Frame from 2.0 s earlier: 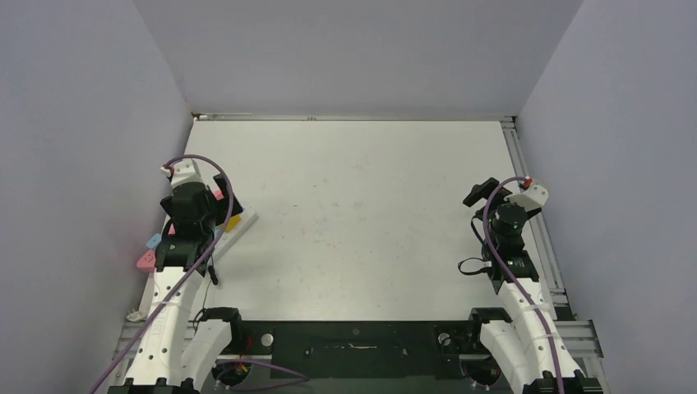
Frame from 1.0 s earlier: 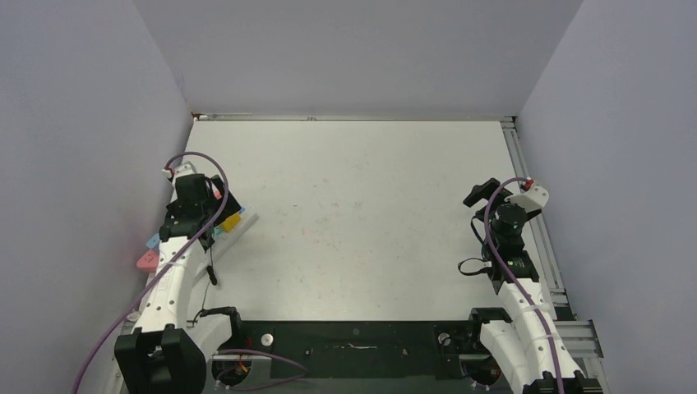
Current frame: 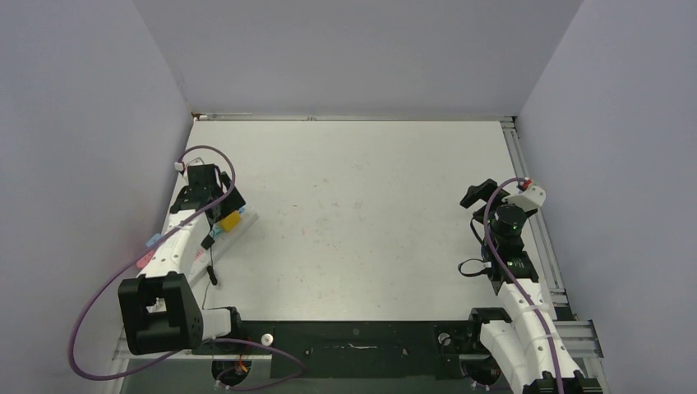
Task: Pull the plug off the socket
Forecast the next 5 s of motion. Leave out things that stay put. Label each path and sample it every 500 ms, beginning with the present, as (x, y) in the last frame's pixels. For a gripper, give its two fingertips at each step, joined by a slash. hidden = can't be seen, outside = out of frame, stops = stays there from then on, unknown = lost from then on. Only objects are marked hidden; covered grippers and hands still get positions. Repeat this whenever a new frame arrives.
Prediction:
white power strip: (218, 249) (218, 249) (218, 249) (238, 240) (276, 229) (317, 234) (321, 240) stops
yellow cube adapter: (230, 221) (230, 221) (230, 221) (255, 219) (295, 220) (338, 236) (343, 242) stops
pink triangular socket with blue plug: (156, 255) (156, 255) (156, 255) (180, 234) (230, 204) (295, 197) hidden (310, 204) (310, 204) (310, 204) (317, 200)
black adapter with thin cable: (207, 242) (207, 242) (207, 242) (228, 234) (267, 221) hidden hidden (316, 229) (316, 229) (316, 229) hidden
white cord with plug: hidden hidden hidden hidden (185, 232) (248, 202) (253, 198) hidden hidden hidden hidden
robot's left gripper: (214, 217)/(237, 203) (214, 220)/(237, 207) (219, 219)/(236, 209) (244, 215)/(263, 210) (288, 214)/(306, 217) (335, 230)/(349, 242) (327, 229)/(350, 249) (287, 187)/(314, 191) (288, 205)/(314, 203) (288, 205)/(314, 202) (299, 215)/(323, 211)
robot's right gripper: (472, 187)/(497, 203) (472, 187)/(497, 203) (472, 188)/(497, 203) (471, 189)/(496, 204) (471, 189)/(496, 205) (470, 191)/(495, 206) (452, 191)/(478, 201) (372, 193)/(399, 183) (337, 231)/(358, 211) (340, 233)/(354, 219) (347, 227)/(350, 225)

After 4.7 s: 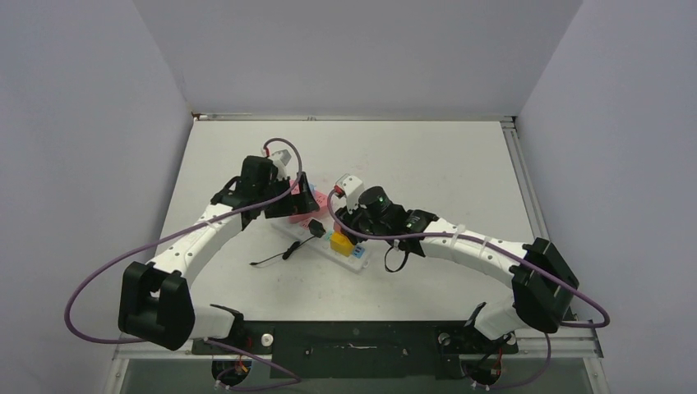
white power strip: (321, 242) (328, 239) (334, 236) (339, 234) (339, 234) (340, 233) (343, 233) stops
small pink plug: (346, 229) hidden hidden hidden hidden hidden hidden hidden hidden hidden (368, 229)
yellow cube adapter: (344, 243) (348, 242) (351, 242) (354, 242) (354, 242) (356, 242) (359, 241) stops
pink triangular socket with blue plug: (310, 204) (322, 198) (333, 193) (341, 189) (341, 189) (344, 189) (347, 188) stops
robot's left gripper: (294, 211)/(319, 207) (311, 220)/(334, 216) (328, 236)/(345, 232) (332, 239)/(346, 236) (341, 238)/(348, 236) (344, 237)/(350, 236) (348, 237)/(353, 236) stops
robot's right gripper: (341, 230)/(348, 223) (357, 228)/(361, 226) (354, 230)/(358, 228) (353, 230)/(357, 229) (352, 230)/(356, 229) (354, 229)/(358, 228) (361, 228)/(364, 226) stops

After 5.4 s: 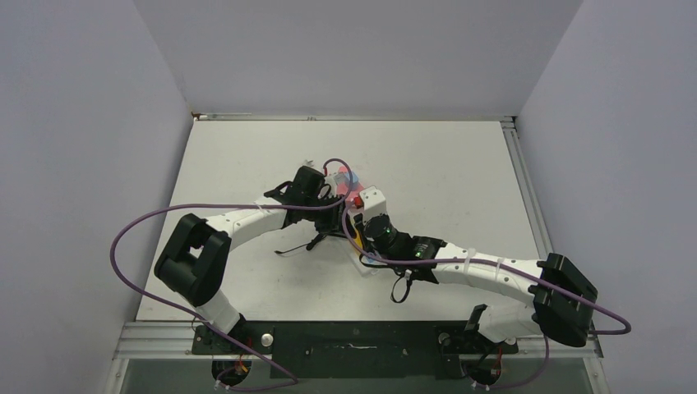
robot's right gripper: (360, 229)/(364, 227) (366, 225)/(370, 224) (365, 228)/(368, 227) (366, 229)/(370, 228) (371, 226)/(375, 225) (370, 231)/(374, 229) (373, 228)/(377, 226) (374, 227)/(378, 226) (371, 230)/(375, 228) (378, 220)/(382, 219) (383, 215)/(387, 213)

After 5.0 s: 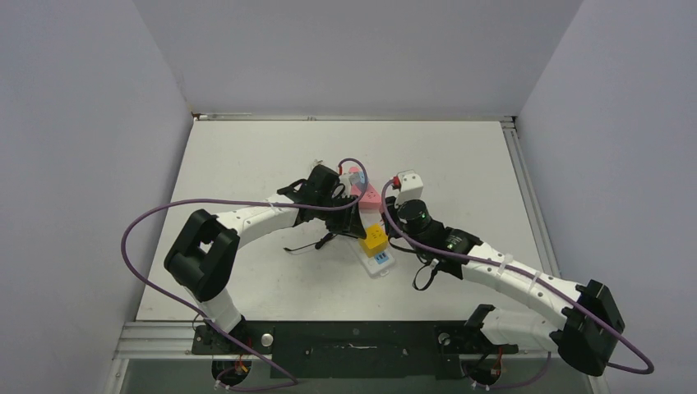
small pink plug: hidden (426, 223) (418, 229) (411, 234) (409, 235) (409, 235) hidden (409, 235) stops
robot's left gripper: (360, 237)/(365, 237) (357, 236)/(366, 237) (357, 236)/(366, 237) (357, 237)/(365, 237) (355, 237)/(366, 238) (334, 239)/(356, 242) (314, 227)/(338, 226) (315, 228)/(339, 227) (324, 240)/(345, 237) (329, 245)/(346, 241) (335, 250)/(348, 245)
robot's right gripper: (385, 213)/(389, 212) (425, 218)/(429, 219) (411, 225)/(414, 226) (409, 226)/(419, 230) (407, 225)/(429, 231) (378, 229)/(403, 223) (357, 238)/(381, 226) (355, 246)/(382, 232) (360, 244)/(376, 236) (355, 241)/(372, 237) (354, 238)/(371, 236)

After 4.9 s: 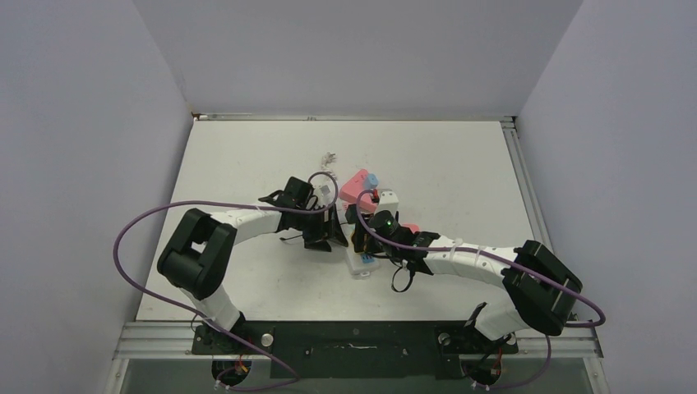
robot's left gripper: (334, 248)/(348, 244) (341, 252)/(350, 247) stops

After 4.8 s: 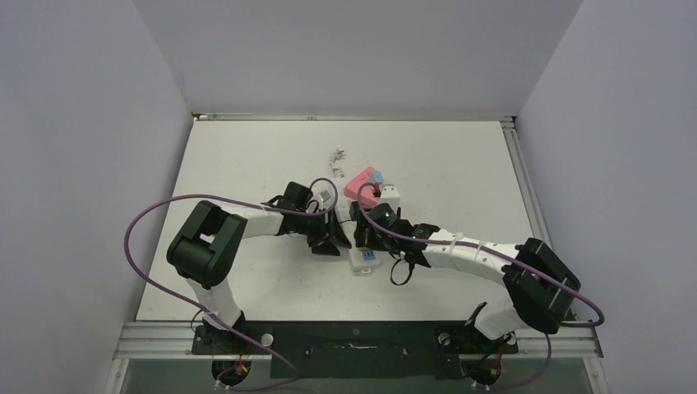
yellow cube adapter: (366, 236) (364, 235) (363, 235) (364, 237) (363, 235) (364, 233) (368, 224) (404, 205) (417, 213) (423, 218) (426, 219)
robot's right gripper: (356, 235)/(374, 233) (354, 232)/(370, 232) (354, 232)/(370, 232) (351, 235)/(369, 233) (354, 232)/(371, 232) (355, 230)/(372, 230) (358, 223)/(375, 224) (396, 196)/(413, 200) (410, 206)/(426, 212) (416, 210)/(431, 216) (418, 206)/(443, 217)

